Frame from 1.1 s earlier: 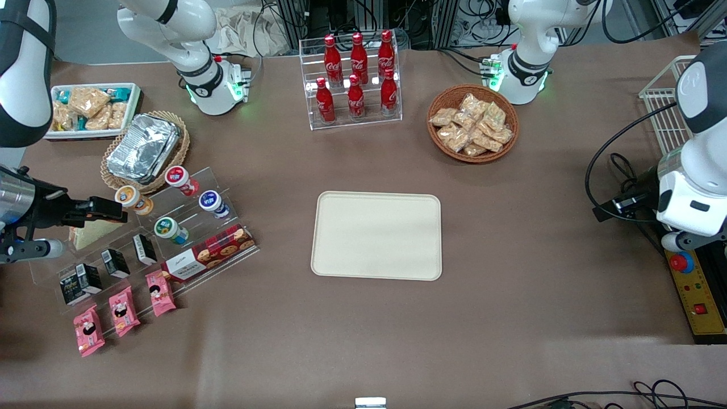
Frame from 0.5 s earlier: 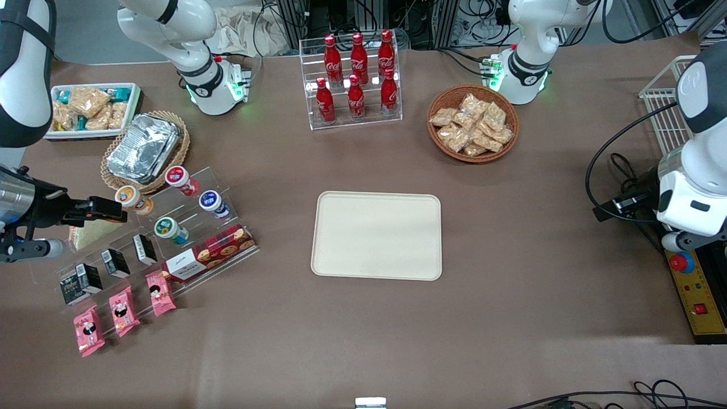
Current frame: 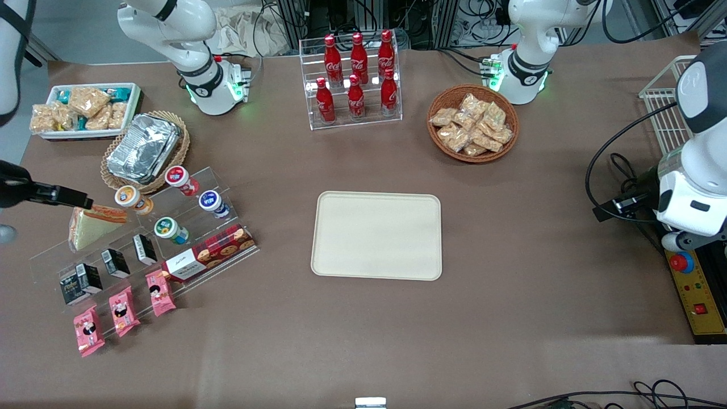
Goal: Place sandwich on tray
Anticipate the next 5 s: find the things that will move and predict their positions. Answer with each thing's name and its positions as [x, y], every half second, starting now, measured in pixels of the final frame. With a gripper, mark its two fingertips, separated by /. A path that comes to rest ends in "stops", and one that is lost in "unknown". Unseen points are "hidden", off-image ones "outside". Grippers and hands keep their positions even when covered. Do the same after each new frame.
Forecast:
wrapped triangular sandwich: [94, 224] [94, 224] [94, 224] [94, 224] [94, 224] [94, 224] [94, 224] [94, 225] [86, 230] [56, 240] [111, 254]
left black gripper: [93, 206]/[90, 200] [95, 195]/[92, 190] [94, 192]/[91, 187] [86, 193]/[84, 189] [82, 209]/[82, 203] [85, 219]/[91, 212] [91, 227]/[98, 219] [95, 231]/[102, 223] [86, 232]/[92, 224] [59, 236]/[62, 229] [115, 239]/[113, 228]

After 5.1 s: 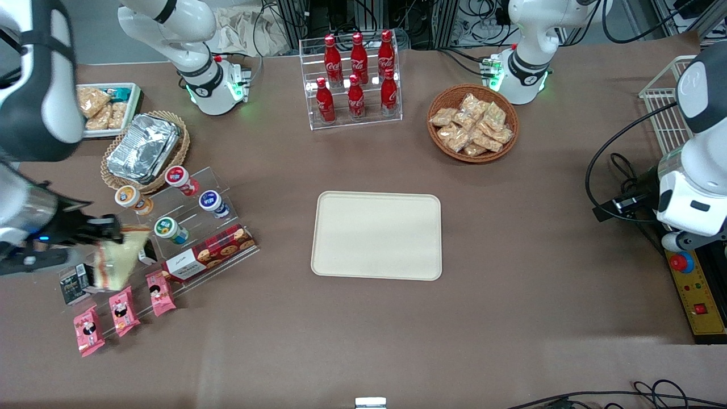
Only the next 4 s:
wrapped triangular sandwich: [119, 256] [219, 262] [305, 266] [341, 265] [346, 263] [351, 261] stops
left black gripper: [123, 240]/[120, 228] [217, 246]/[215, 240] [297, 259]/[305, 254] [335, 262]/[341, 255] [338, 262]/[345, 251] [342, 262]/[348, 246] [336, 259]/[340, 241] [308, 248]/[303, 233] [241, 255]/[234, 243]

